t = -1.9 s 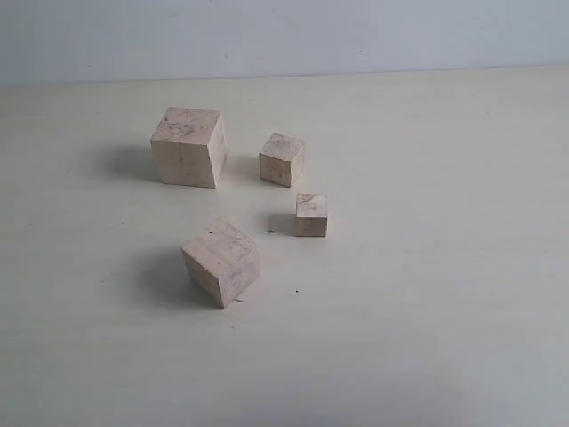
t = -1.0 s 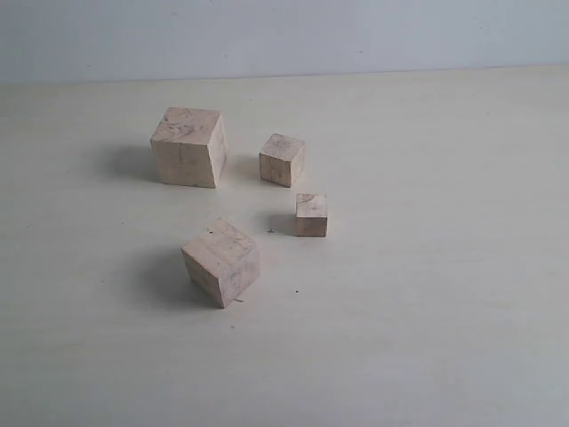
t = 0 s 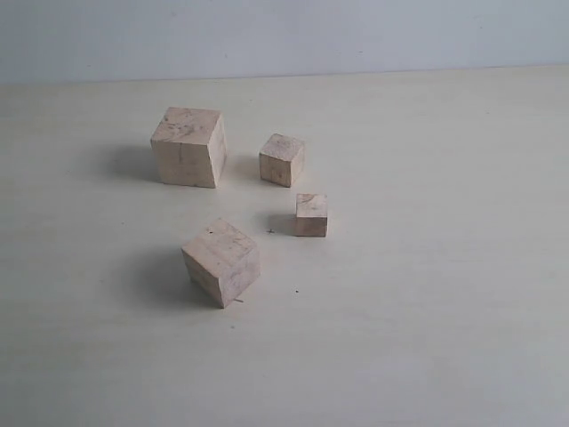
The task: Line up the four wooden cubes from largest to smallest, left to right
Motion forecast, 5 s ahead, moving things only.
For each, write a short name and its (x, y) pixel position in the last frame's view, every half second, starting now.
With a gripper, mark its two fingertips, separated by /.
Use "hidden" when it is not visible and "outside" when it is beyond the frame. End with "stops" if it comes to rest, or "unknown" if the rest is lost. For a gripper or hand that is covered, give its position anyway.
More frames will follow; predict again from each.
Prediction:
largest wooden cube: (189, 147) (189, 147) (189, 147) (189, 147) (189, 147) (189, 147) (189, 147) (189, 147) (188, 147) (185, 151) (156, 183)
robot's right gripper: outside (343, 111)/(343, 111) (321, 48)/(322, 48) (242, 82)/(298, 56) (217, 121)/(276, 96) (226, 145)/(262, 93) (213, 170)/(232, 109) (181, 150)/(205, 95) (172, 163)/(198, 115) (177, 169)/(201, 120) (158, 196)/(172, 155)

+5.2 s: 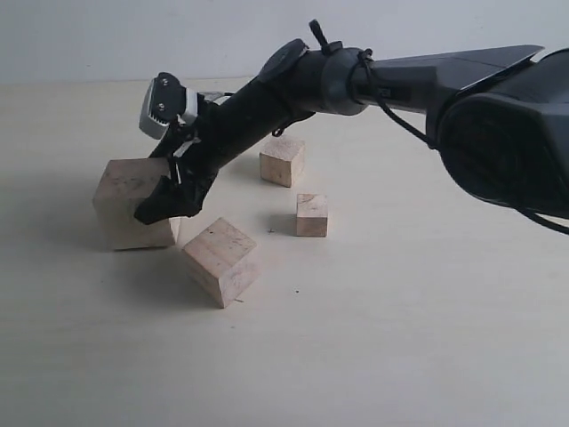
largest wooden cube: (138, 203) (140, 199) (154, 198) (168, 196) (180, 195) stops
second-largest wooden cube: (221, 262) (221, 262) (221, 262) (221, 262) (221, 262) (221, 262) (221, 262) (221, 262) (221, 262) (232, 234) (249, 188)
robot's right gripper: (139, 219)/(149, 174) (147, 221)/(159, 175) (167, 222)/(177, 176) (184, 216)/(194, 172) (182, 219)/(195, 170) (163, 177)/(188, 123) (208, 182)/(268, 151) (183, 251)/(250, 206) (192, 274)/(258, 225) (201, 293)/(259, 248) (232, 254)/(265, 215)

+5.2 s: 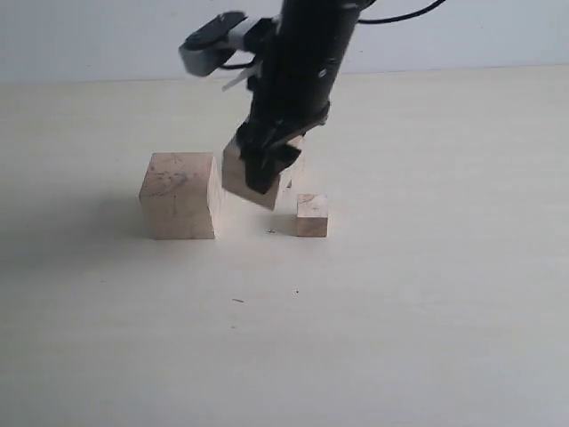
second-largest wooden cube: (256, 169) (283, 158) (271, 190) (254, 194) (236, 197) stops
second-smallest wooden cube: (282, 160) hidden (282, 160) (282, 160) (282, 160) (282, 160) (282, 160) (282, 160) (282, 160) (285, 167) (294, 185)
robot's right gripper: (254, 190)/(281, 154) (286, 181)/(293, 145) (274, 211)/(276, 175) (250, 223)/(251, 185) (240, 225)/(244, 188) (239, 225)/(244, 187) (234, 199)/(251, 146) (285, 112)/(328, 73) (278, 159)/(304, 125) (281, 181)/(299, 161) (309, 206)/(321, 182)

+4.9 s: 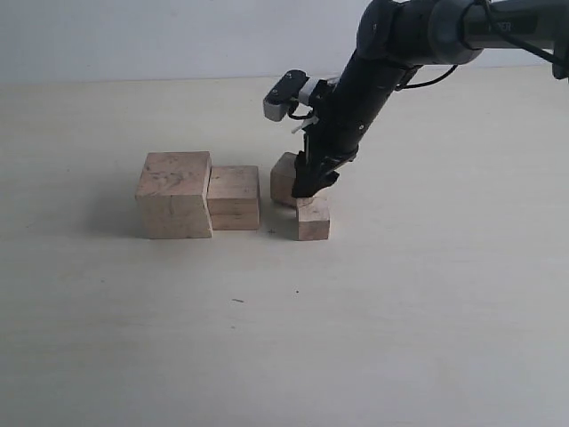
second-smallest wooden cube: (292, 181) (297, 195) (284, 191) (285, 196) (278, 197) stops
smallest wooden cube: (313, 219) (313, 239) (310, 245) stops
robot's right gripper: (299, 201)/(313, 179) (304, 219)/(305, 193) (296, 206)/(297, 179) (299, 215)/(299, 188) (290, 216)/(290, 189) (289, 217)/(290, 188) (285, 207)/(289, 176) (309, 187)/(319, 163) (326, 131)/(326, 131) (359, 183)/(359, 182) (315, 225)/(329, 199)

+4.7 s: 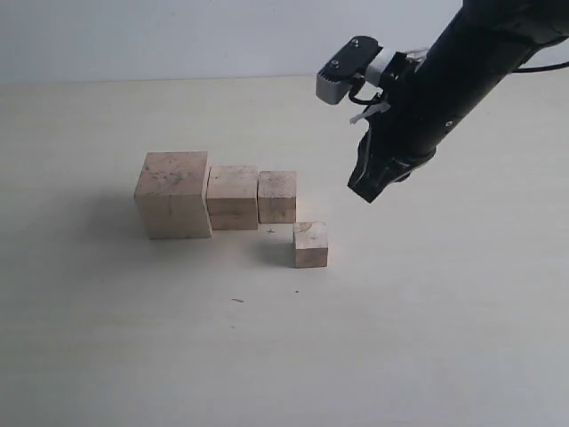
smallest wooden cube: (310, 245) (310, 245) (309, 241) (308, 238) (309, 240) (334, 220) (327, 209) (311, 201) (305, 198) stops
robot's right gripper: (354, 189)/(354, 188) (317, 242)/(323, 203) (309, 259)/(310, 219) (311, 264)/(312, 224) (311, 254)/(313, 226) (341, 241)/(342, 213) (332, 225)/(334, 197) (315, 216)/(313, 188) (306, 216)/(306, 189) (310, 227)/(310, 191) (343, 173)/(353, 142)

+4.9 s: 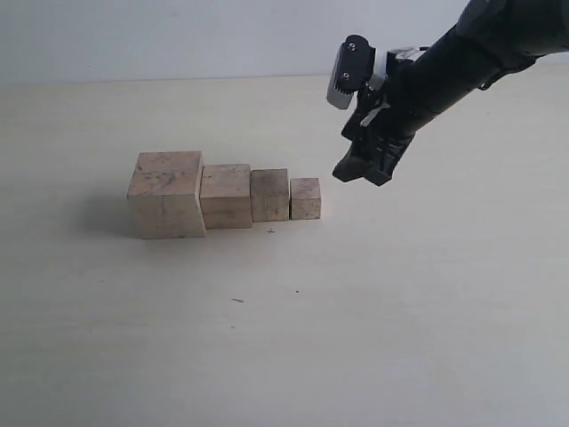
robot's right gripper: (334, 177)/(343, 139) (343, 185)/(343, 184) (329, 192)/(330, 192) (321, 204)/(321, 204) (331, 184)/(331, 184) (363, 18)/(363, 18) (468, 15)/(468, 15) outside outside outside outside

